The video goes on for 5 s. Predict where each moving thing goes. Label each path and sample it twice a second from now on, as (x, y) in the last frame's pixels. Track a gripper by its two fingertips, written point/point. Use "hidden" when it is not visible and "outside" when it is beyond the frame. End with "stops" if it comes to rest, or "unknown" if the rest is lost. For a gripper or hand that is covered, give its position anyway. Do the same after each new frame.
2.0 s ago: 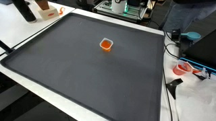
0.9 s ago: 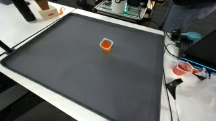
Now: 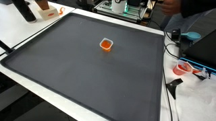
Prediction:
cream plastic spoon: hidden hidden hidden hidden hidden (91, 8) (93, 18) (94, 27) (95, 32) (97, 35) (99, 36)
gripper: outside outside outside outside outside outside (88, 5)/(90, 5) (89, 16)/(90, 15) (90, 23)/(91, 22) (91, 26)/(92, 26) (93, 28)/(94, 28)

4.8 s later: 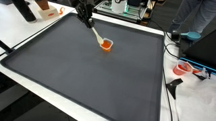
cream plastic spoon: (98, 37) (100, 36) (103, 35) (105, 33) (103, 31) (100, 29) (101, 28) (99, 26) (95, 24) (91, 30) (88, 35)
gripper: (92, 28)/(93, 27) (94, 27)/(95, 26) (95, 26)/(96, 25) (99, 23)/(100, 22) (97, 21)/(99, 21) (95, 17)/(97, 18) (97, 15)/(99, 16) (96, 15)/(99, 15) (94, 12)/(96, 13) (94, 20)/(96, 22) (93, 28)/(94, 31)

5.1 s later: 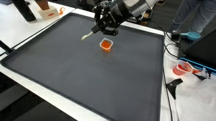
cream plastic spoon: (87, 36) (89, 37) (90, 40) (89, 40) (88, 41) (87, 39) (89, 35) (94, 27) (100, 18) (105, 13) (106, 13)
gripper: (93, 30)/(94, 32) (95, 33)/(96, 36) (95, 36)/(97, 38) (94, 37)/(96, 39) (92, 37)/(94, 39) (90, 34)/(92, 36) (89, 27)/(91, 29) (92, 16)/(94, 17) (95, 3)/(98, 4) outside outside

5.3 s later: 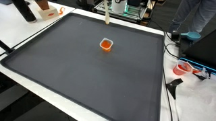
cream plastic spoon: (107, 12) (105, 21) (102, 29) (102, 36) (103, 38) (102, 39) stops
gripper: outside (98, 9)/(100, 9) (94, 19)/(97, 18) (95, 28)/(97, 28) (97, 30)/(98, 30) (96, 31)/(98, 31) (97, 32)/(99, 32) stops

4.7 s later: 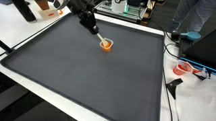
cream plastic spoon: (103, 40) (104, 40) (104, 40) (104, 41) (104, 40) (104, 40) (105, 39) (105, 39) (105, 37) (103, 34) (97, 25)
piece of orange jelly: (107, 46) (108, 45) (108, 46) (108, 46) (108, 45) (108, 45) (109, 44) (109, 44) (110, 41) (108, 38) (103, 30)
gripper: (96, 34)/(97, 34) (97, 34)/(98, 33) (96, 34)/(97, 34) (96, 35)/(97, 35) (97, 36)/(98, 35) (97, 35)/(98, 34) (96, 34)/(97, 33) (96, 34)/(97, 33) (96, 32)/(97, 31) (94, 30)/(95, 28) (87, 21)/(87, 19)

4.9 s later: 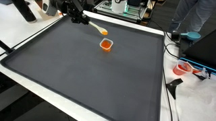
cream plastic spoon: (99, 29) (90, 14) (85, 15) (79, 17) (76, 19) (76, 24) (76, 26) (76, 26) (75, 25) (80, 22) (82, 22)
piece of orange jelly: (105, 33) (97, 20) (91, 22) (85, 24) (82, 31) (84, 46) (85, 51) stops
gripper: (89, 24)/(90, 22) (79, 9)/(79, 6) outside outside (64, 9)/(65, 8) (67, 14)/(68, 14) (68, 14)/(70, 14) (68, 14)/(70, 14) (68, 14)/(70, 14) (78, 11)/(80, 13) (85, 15)/(87, 17)

